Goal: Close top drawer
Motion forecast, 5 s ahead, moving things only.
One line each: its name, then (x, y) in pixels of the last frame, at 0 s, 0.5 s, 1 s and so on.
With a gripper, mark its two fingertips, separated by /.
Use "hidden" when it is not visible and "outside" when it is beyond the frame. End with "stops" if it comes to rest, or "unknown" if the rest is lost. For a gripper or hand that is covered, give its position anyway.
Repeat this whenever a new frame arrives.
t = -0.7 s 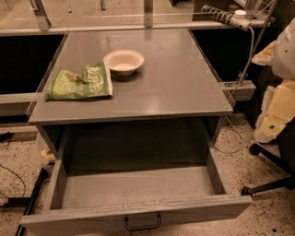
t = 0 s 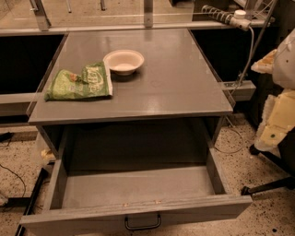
gray wooden drawer with black handle: (137, 177) (137, 177) (137, 177) (137, 177) (137, 177) (137, 177) (137, 177) (137, 177) (137, 173) (137, 169) (137, 169)
robot gripper with yellow fingers: (252, 68)/(258, 146) (247, 96)/(254, 165) (243, 120)/(249, 172) (239, 141)/(244, 172) (236, 163)/(238, 172) (222, 194)/(223, 201) (207, 225)/(208, 230) (193, 224)/(194, 229) (187, 215)/(189, 221) (186, 211)/(189, 218) (186, 206)/(189, 225)

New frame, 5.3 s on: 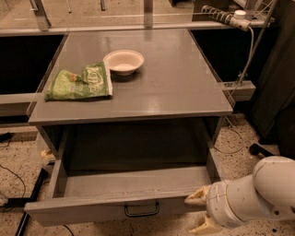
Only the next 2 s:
gray wooden drawer with black handle: (137, 169) (135, 155) (134, 138) (133, 134) (133, 132)
robot gripper with yellow fingers: (185, 201)/(189, 231) (185, 180)/(194, 223) (183, 155)/(181, 183) (182, 147)/(181, 159) (183, 143)/(181, 165)

